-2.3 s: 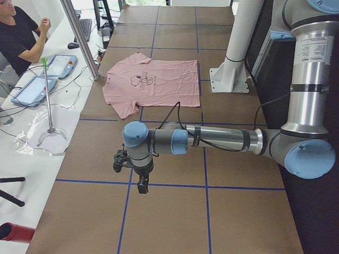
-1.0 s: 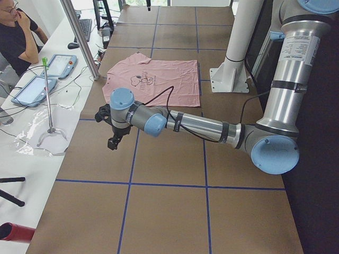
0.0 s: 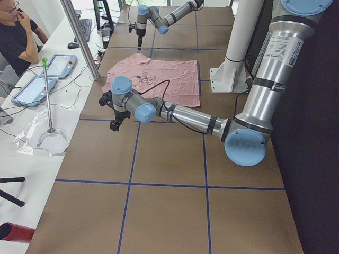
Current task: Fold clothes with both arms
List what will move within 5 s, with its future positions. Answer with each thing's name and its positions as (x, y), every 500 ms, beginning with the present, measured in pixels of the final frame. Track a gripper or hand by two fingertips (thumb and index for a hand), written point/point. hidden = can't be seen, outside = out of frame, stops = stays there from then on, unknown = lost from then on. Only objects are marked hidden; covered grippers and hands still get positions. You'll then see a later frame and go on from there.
hand on the left: (19, 15)/(17, 12) (23, 17)/(23, 14) (28, 19)/(29, 16) (36, 27)/(39, 26) (44, 36)/(47, 35) stops
hand on the right: outside outside outside outside outside outside (38, 36)/(42, 37) (31, 20)/(32, 17) (26, 7)/(25, 2) stops
robot's left gripper: (117, 130)/(128, 118) (117, 129)/(128, 117) (118, 129)/(128, 118) (118, 129)/(128, 118) (118, 129)/(129, 118) (118, 129)/(129, 118) (118, 130)/(129, 118) (118, 129)/(128, 118) (117, 126)/(127, 115) (120, 114)/(125, 102) (119, 118)/(121, 107)
robot's right gripper: (140, 51)/(140, 46) (139, 56)/(139, 50) (139, 56)/(139, 51) (138, 56)/(138, 52) (138, 55)/(138, 54) (136, 55)/(136, 55) (135, 63)/(135, 63) (134, 68)/(134, 68) (135, 70)/(134, 66) (142, 62)/(144, 55) (147, 47)/(150, 41)

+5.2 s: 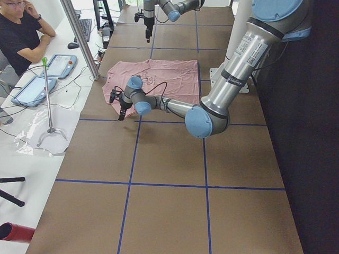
robot's left gripper: (120, 120)/(122, 110) (122, 121)/(125, 112) (123, 120)/(124, 114) (123, 115)/(123, 115) (125, 96)/(125, 96) (127, 87)/(127, 87) (127, 86)/(127, 86) (129, 84)/(130, 74) (143, 89)/(144, 78) (158, 92)/(159, 80) (160, 93)/(161, 81)
robot's right gripper: (148, 43)/(150, 38) (149, 42)/(151, 37) (149, 43)/(151, 37) (149, 43)/(151, 37) (149, 44)/(151, 38) (150, 45)/(152, 39) (151, 45)/(153, 39) (152, 46)/(153, 40) (165, 47)/(167, 42) (185, 57)/(186, 51) (193, 61)/(194, 56)

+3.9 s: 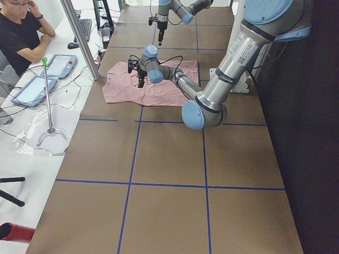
robot's left gripper: (139, 87)/(139, 77) (155, 92)/(156, 80) (160, 93)/(161, 81) (160, 93)/(161, 81) (160, 93)/(161, 81) (160, 93)/(161, 81) (160, 93)/(161, 81) (164, 93)/(164, 81) (189, 101)/(185, 90) (199, 104)/(193, 95) (200, 107)/(194, 99)
robot's right gripper: (159, 46)/(161, 41) (179, 53)/(181, 48) (192, 61)/(194, 56) (194, 62)/(196, 57) (195, 63)/(196, 58) (196, 63)/(196, 61) (196, 61)/(196, 61) (195, 61)/(195, 61) stops

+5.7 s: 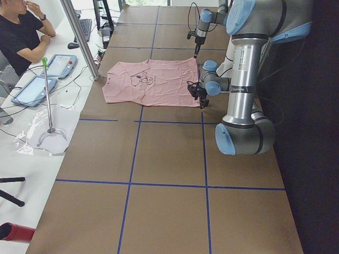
pink t-shirt: (152, 83) (152, 83) (152, 83) (153, 82) (153, 81) (157, 81) (161, 82) (161, 82) (157, 82) (153, 82) (151, 83)
hand on the left: (45, 36)/(48, 36) (45, 36)/(48, 36) (45, 36)/(48, 36) (45, 37)/(48, 36) (45, 38)/(49, 37) (44, 40)/(47, 39) (43, 42)/(46, 42) stops
hand on the right: (28, 7)/(24, 3) (28, 7)/(24, 3) (27, 7)/(24, 3) (29, 18)/(27, 17) (31, 38)/(34, 43) (32, 44)/(36, 50) (33, 48)/(37, 54) (33, 50)/(37, 56) stops
robot's left gripper: (201, 108)/(196, 100) (201, 109)/(196, 102) (199, 107)/(197, 103) (198, 103)/(198, 102) (201, 92)/(201, 92) (215, 80)/(215, 80) (214, 77)/(214, 77) (186, 80)/(186, 80) (157, 89)/(157, 89) (140, 102)/(140, 102) (136, 103)/(136, 103)
robot's right gripper: (195, 59)/(195, 58) (195, 58)/(195, 58) (195, 58)/(195, 58) (194, 58)/(194, 57) (197, 52)/(197, 52) (209, 45)/(209, 45) (203, 45)/(203, 45) (177, 48)/(177, 48) (148, 51)/(148, 51) (137, 55)/(137, 55) (135, 55)/(135, 55)

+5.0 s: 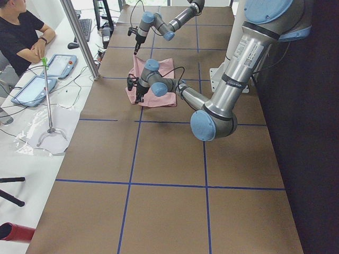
pink t-shirt: (151, 83) (151, 84) (151, 84) (151, 84) (151, 84) (151, 84) (151, 84) (151, 84) (155, 81) (159, 77) (166, 74)
robot's left gripper: (137, 103)/(137, 103) (136, 100)/(136, 100) (136, 102)/(136, 96) (138, 99)/(137, 88) (144, 93)/(142, 82) (147, 92)/(145, 81) stops
robot's right gripper: (135, 55)/(135, 55) (135, 57)/(135, 57) (136, 58)/(136, 57) (144, 56)/(145, 51) (164, 58)/(166, 52) (170, 62)/(172, 55) (170, 63)/(172, 57) (170, 63)/(171, 60) (171, 62)/(171, 61) (173, 58)/(173, 57) (193, 51)/(193, 51)

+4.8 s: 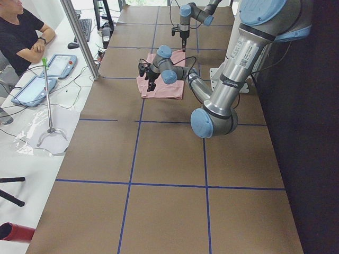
pink t-shirt: (162, 75) (174, 71) (182, 68) (182, 68) (182, 68) (182, 68) (182, 68) (182, 68) (182, 68) (178, 71) (174, 75)
robot's left gripper: (148, 91)/(146, 81) (150, 91)/(148, 80) (156, 89)/(154, 78) (177, 88)/(172, 78) (190, 91)/(184, 83) (189, 94)/(183, 86) (188, 93)/(183, 86) (187, 92)/(184, 87) (186, 89)/(186, 89) (179, 89)/(179, 89) (163, 93)/(163, 93)
robot's right gripper: (184, 52)/(184, 52) (208, 52)/(208, 52) (211, 53)/(211, 50) (194, 47)/(196, 44) (185, 43)/(187, 42) stops

